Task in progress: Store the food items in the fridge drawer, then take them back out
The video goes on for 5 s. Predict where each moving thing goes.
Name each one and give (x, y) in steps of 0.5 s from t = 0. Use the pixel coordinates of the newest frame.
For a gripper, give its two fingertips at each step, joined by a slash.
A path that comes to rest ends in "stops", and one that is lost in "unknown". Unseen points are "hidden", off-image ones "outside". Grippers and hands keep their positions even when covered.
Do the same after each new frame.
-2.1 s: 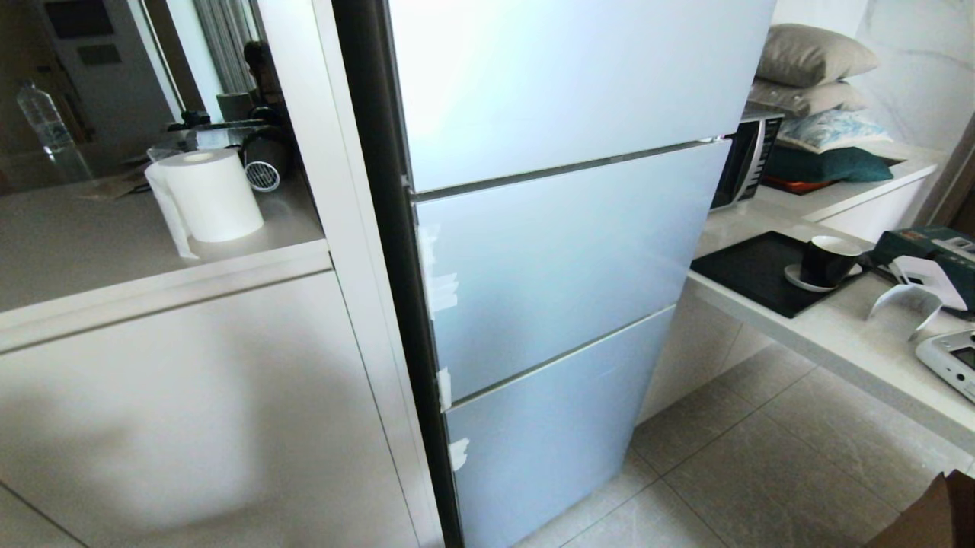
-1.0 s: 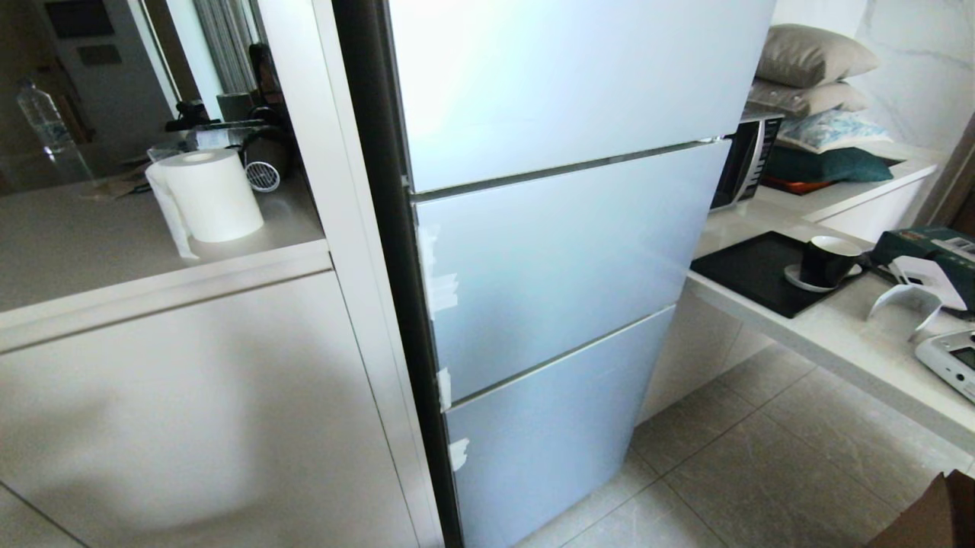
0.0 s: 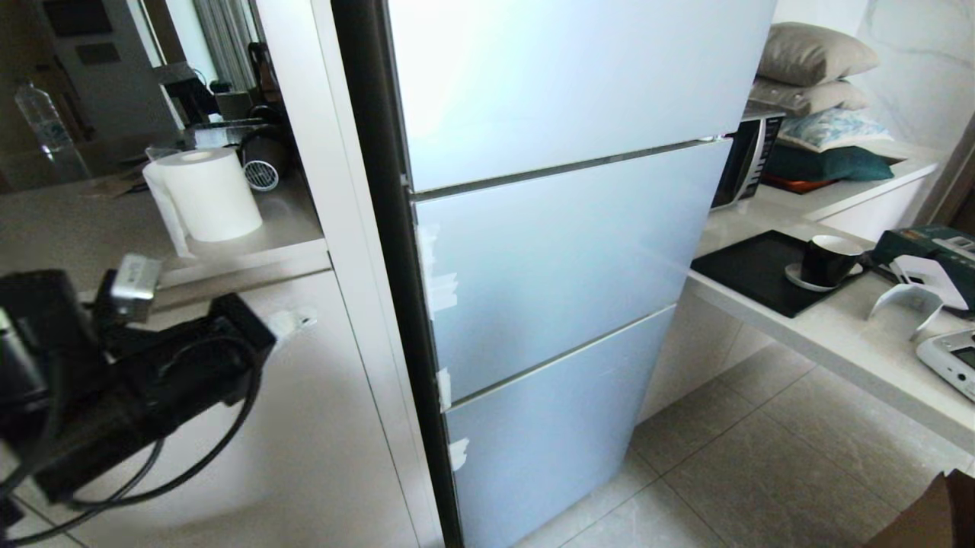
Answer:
silver middle fridge door: (562, 269) (562, 269) (562, 269) (562, 269) (563, 271) (576, 280) (621, 295) (741, 306) (845, 312) (844, 302) (845, 316)
robot's left gripper: (305, 304)/(306, 302) (342, 244)/(343, 242) (375, 224)/(377, 222) (399, 221)/(401, 219) (423, 227)/(424, 225) (453, 247)/(455, 245) (504, 304)/(506, 302) (426, 322)/(427, 320) (176, 287)/(179, 287) outside outside

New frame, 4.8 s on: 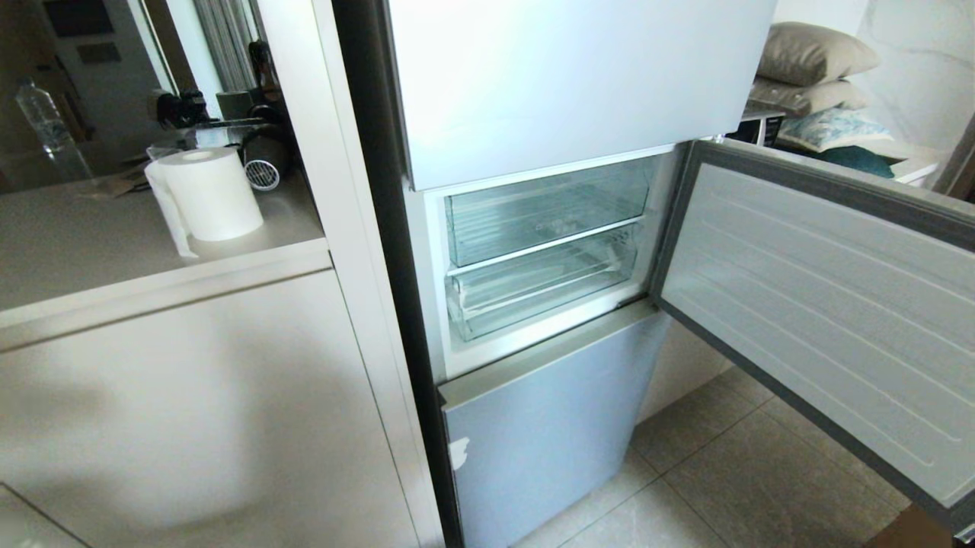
silver middle fridge door: (846, 311) (844, 323) (841, 331) (841, 333) (843, 328) (844, 321) (846, 314) stops
robot's left gripper: (19, 529)/(23, 529) outside outside stops
robot's right gripper: outside outside outside outside (961, 314)/(963, 314) (899, 290)/(901, 290) (765, 299)/(766, 299) (651, 335)/(653, 335) (591, 326)/(592, 325) (589, 330)/(590, 329) (809, 313)/(811, 312)

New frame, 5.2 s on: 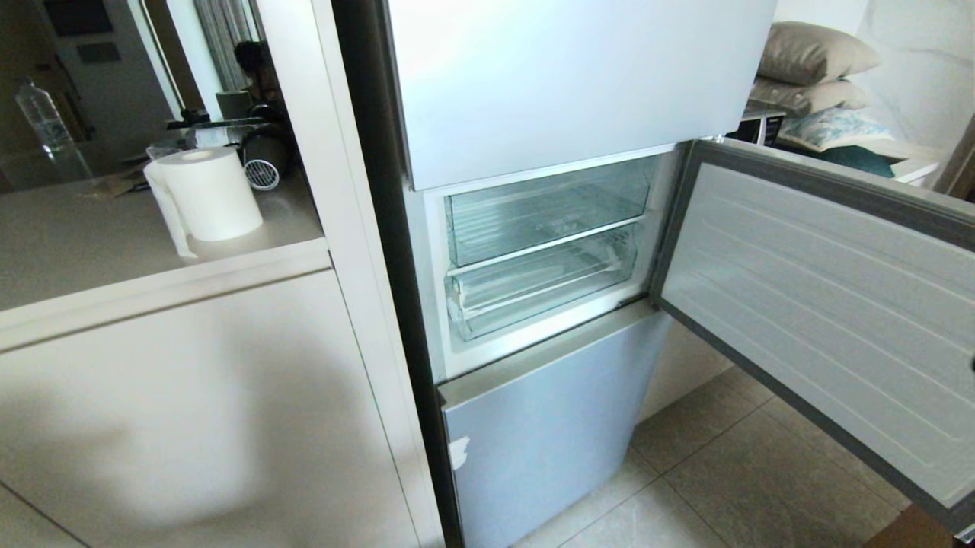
silver middle fridge door: (846, 311) (846, 311) (846, 311) (883, 315) (918, 321) (936, 344) (945, 355) stops
clear plastic fridge drawer: (542, 282) (542, 282) (542, 282) (618, 290) (691, 298) (740, 309) (763, 314) stops
robot's right gripper: outside outside outside outside outside outside outside outside (833, 391)/(835, 391) (738, 353)/(746, 353) (677, 352)/(712, 350)

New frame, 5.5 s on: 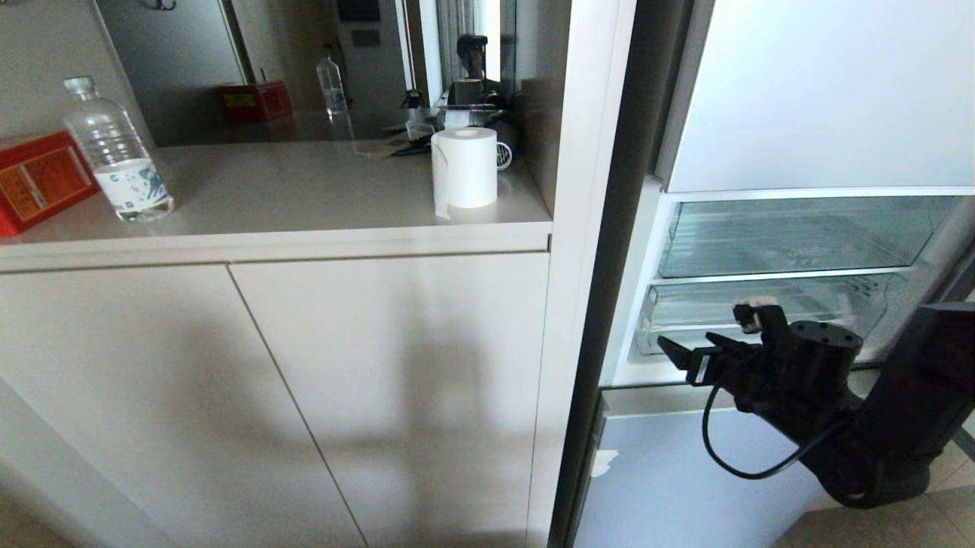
clear plastic fridge drawer: (763, 314) (763, 314) (763, 314) (763, 314) (763, 314) (766, 316) (772, 320) (793, 337) stops
robot's right gripper: (660, 337)/(709, 332) (646, 325)/(699, 323) (641, 314)/(695, 312) (639, 309)/(692, 307) (634, 307)/(671, 305) (644, 311)/(645, 311) (653, 326)/(655, 325) (672, 361)/(674, 361) (671, 393)/(706, 387) (701, 372)/(763, 362) (753, 313)/(829, 312)

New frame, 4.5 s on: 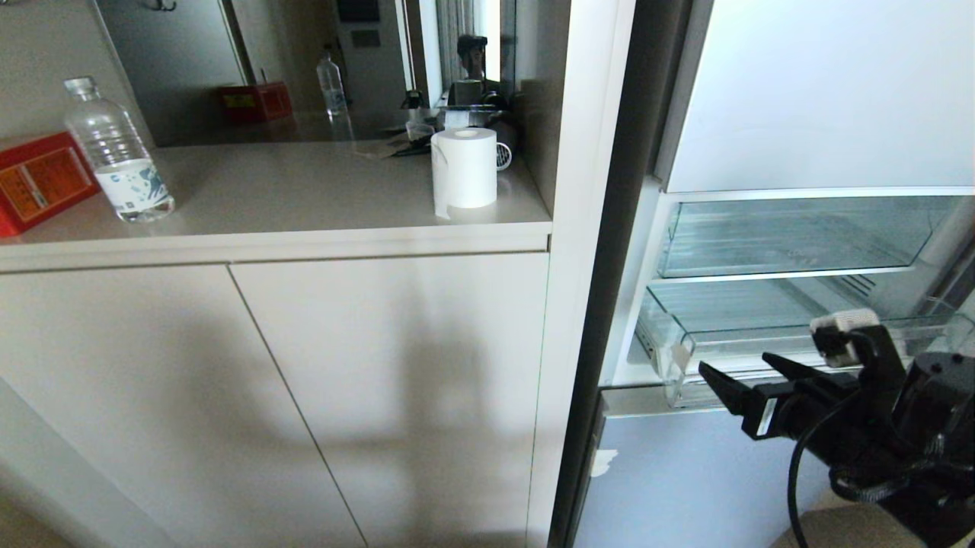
silver middle fridge door: (945, 355) (945, 353) (945, 352) (945, 350) (945, 347) (945, 343) stops
clear plastic fridge drawer: (797, 341) (797, 341) (797, 341) (804, 350) (815, 365) (826, 380) (833, 388) stops
robot's right gripper: (704, 364)/(768, 355) (755, 316)/(830, 315) (729, 302)/(796, 303) (731, 336)/(797, 336) (754, 358)/(827, 360) (778, 376)/(856, 378) (796, 401)/(879, 402) (795, 368)/(878, 372) (855, 353)/(939, 356) (972, 456)/outside outside

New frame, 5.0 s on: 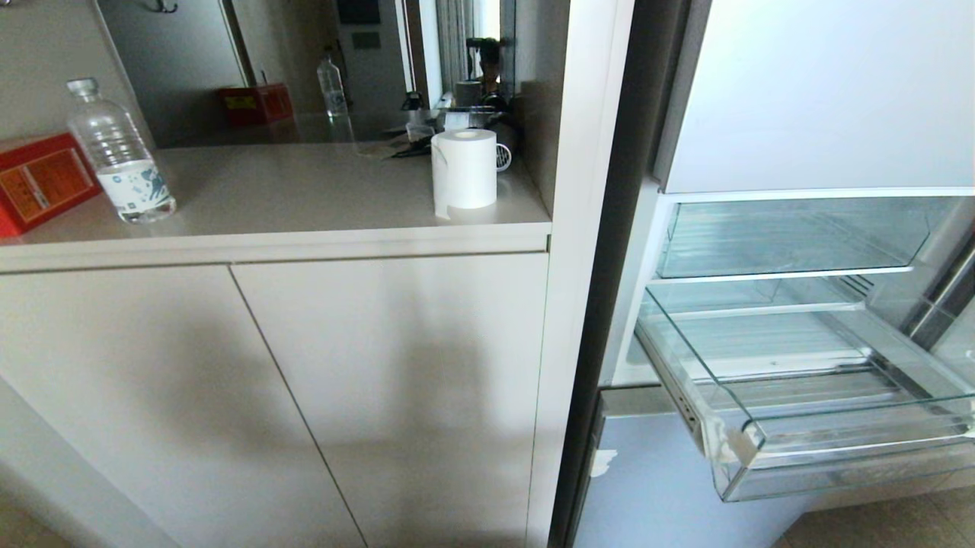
silver middle fridge door: (945, 335) (945, 335) (945, 335) (884, 300) (791, 283) (755, 266) stops
clear plastic fridge drawer: (833, 390) (833, 390) (832, 388) (678, 349) (535, 330) (486, 330) stops
robot's right gripper: outside outside outside outside outside outside/(583, 354) outside stops

